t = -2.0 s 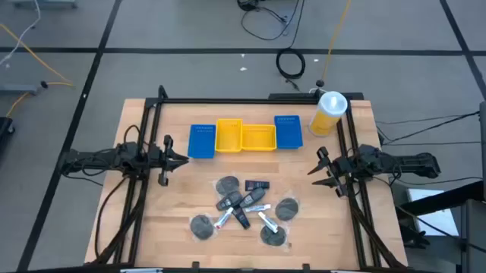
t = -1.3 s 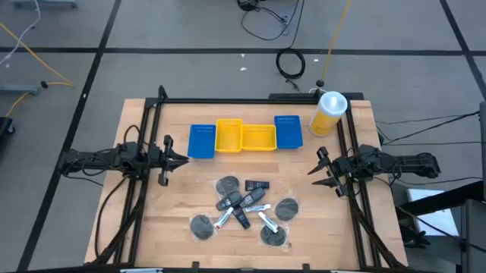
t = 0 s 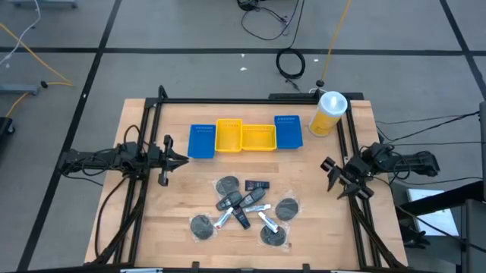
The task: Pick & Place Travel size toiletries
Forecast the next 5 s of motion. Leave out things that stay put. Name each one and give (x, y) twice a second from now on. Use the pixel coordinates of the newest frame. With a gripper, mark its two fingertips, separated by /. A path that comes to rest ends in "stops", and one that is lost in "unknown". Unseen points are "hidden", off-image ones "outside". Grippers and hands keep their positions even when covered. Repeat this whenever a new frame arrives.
round dark pad in plastic wrap: (286, 209) (286, 209) (286, 210) (286, 211) (286, 204) (281, 166) (288, 127) (286, 137) stops
robot's right gripper: (336, 198)/(327, 191) (313, 202)/(308, 194) (291, 204)/(288, 191) (290, 201)/(292, 192) (289, 201)/(289, 201) (288, 150)/(288, 150) (295, 118)/(295, 118) (287, 130)/(287, 130) (287, 141)/(288, 135) (271, 186)/(269, 175) (260, 205)/(257, 192)

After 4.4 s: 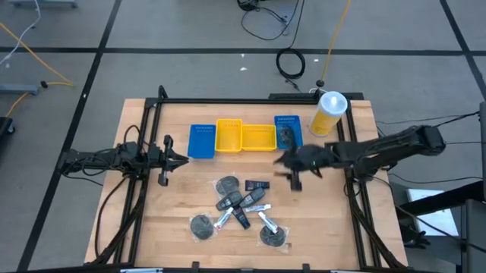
dark navy tube: (257, 185) (256, 185) (256, 185) (255, 186) (255, 185) (255, 176) (255, 160) (255, 144) stops
robot's right gripper: (274, 174)/(273, 164) (262, 205)/(259, 193) (265, 190)/(264, 175) (263, 189)/(262, 176) (259, 191)/(258, 181) (265, 164)/(266, 159) (264, 139)/(266, 134) (258, 141)/(259, 136) (257, 142)/(259, 134) (261, 151)/(263, 140) (282, 187)/(282, 176)

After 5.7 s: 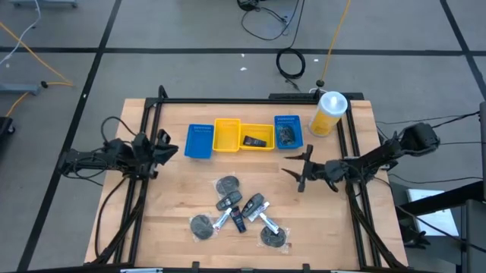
small gray bottle: (229, 201) (229, 201) (229, 201) (229, 201) (230, 200) hidden hidden hidden hidden hidden (232, 138)
robot's left gripper: (178, 148)/(178, 150) (210, 152)/(210, 154) (235, 176)/(236, 179) (230, 193)/(235, 205) (229, 194)/(235, 204) (230, 179)/(235, 185) (224, 123)/(232, 127) (226, 131)/(234, 134) (227, 134)/(238, 137) (235, 139)/(244, 147) (239, 184)/(242, 197)

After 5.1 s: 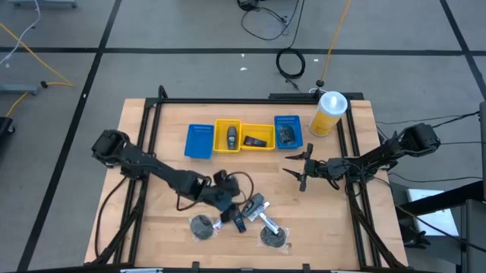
white toothpaste tube: (222, 218) (220, 220) (218, 221) (216, 222) (214, 222) (213, 221) (213, 220) (215, 217) (210, 184) (201, 144) (200, 138)
round dark pad in plastic wrap: (201, 227) (199, 228) (197, 230) (197, 230) (197, 230) (197, 230) (197, 221) (197, 213) stops
robot's left gripper: (238, 193)/(241, 206) (230, 213)/(235, 224) (224, 216)/(227, 221) (203, 214)/(207, 217) (200, 212)/(214, 217) (205, 216)/(217, 219) (211, 210)/(218, 212) (218, 206)/(220, 207) (212, 172)/(213, 173) (202, 127)/(204, 128) (204, 137)/(207, 138)

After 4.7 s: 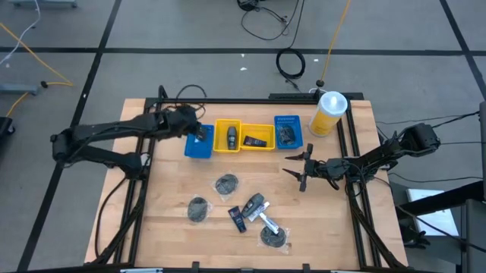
white toothpaste tube: (198, 132) (202, 143) stops
round dark pad in plastic wrap: (273, 236) (273, 236) (273, 236) (273, 236) (273, 236) (273, 236) (273, 236) (283, 221) (293, 206) (287, 177) (287, 177)
robot's left gripper: (199, 123)/(201, 124) (205, 138)/(207, 140) (201, 133)/(209, 136) (217, 145)/(223, 153) (238, 172)/(242, 183) (243, 176)/(247, 187) stops
robot's right gripper: (282, 168)/(284, 158) (282, 168)/(284, 158) (282, 168)/(284, 158) (282, 168)/(284, 158) (283, 183)/(282, 172) (291, 215)/(288, 206) (287, 233)/(283, 223) (286, 226)/(286, 225) (301, 192)/(301, 192) (304, 185)/(304, 185) (288, 175)/(294, 167)

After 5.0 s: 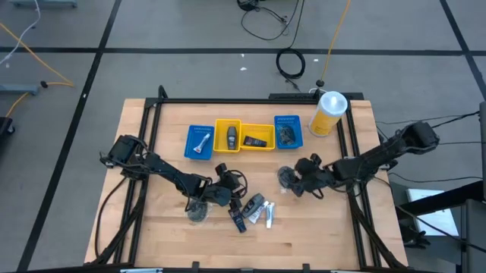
dark navy tube: (238, 219) (238, 219) (238, 219) (238, 219) (238, 219) (238, 219) (238, 219) (240, 218) (241, 213) (245, 186) (258, 134)
round dark pad in plastic wrap: (287, 177) (286, 177) (287, 144) (287, 131) stops
robot's left gripper: (243, 176)/(247, 187) (242, 176)/(246, 187) (242, 176)/(247, 187) (242, 176)/(247, 187) (242, 176)/(247, 187) (242, 176)/(247, 187) (236, 194)/(236, 206) (244, 214)/(240, 225) (243, 214)/(240, 223) (250, 184)/(250, 186) (259, 132)/(259, 135)
robot's right gripper: (288, 175)/(294, 167) (283, 177)/(284, 173) (282, 143)/(282, 143) (285, 123)/(285, 123) (284, 129)/(284, 129) (278, 127)/(283, 122) (265, 179)/(264, 169) (265, 192)/(263, 183) (275, 194)/(273, 185) (286, 181)/(284, 173) (285, 180)/(285, 172)

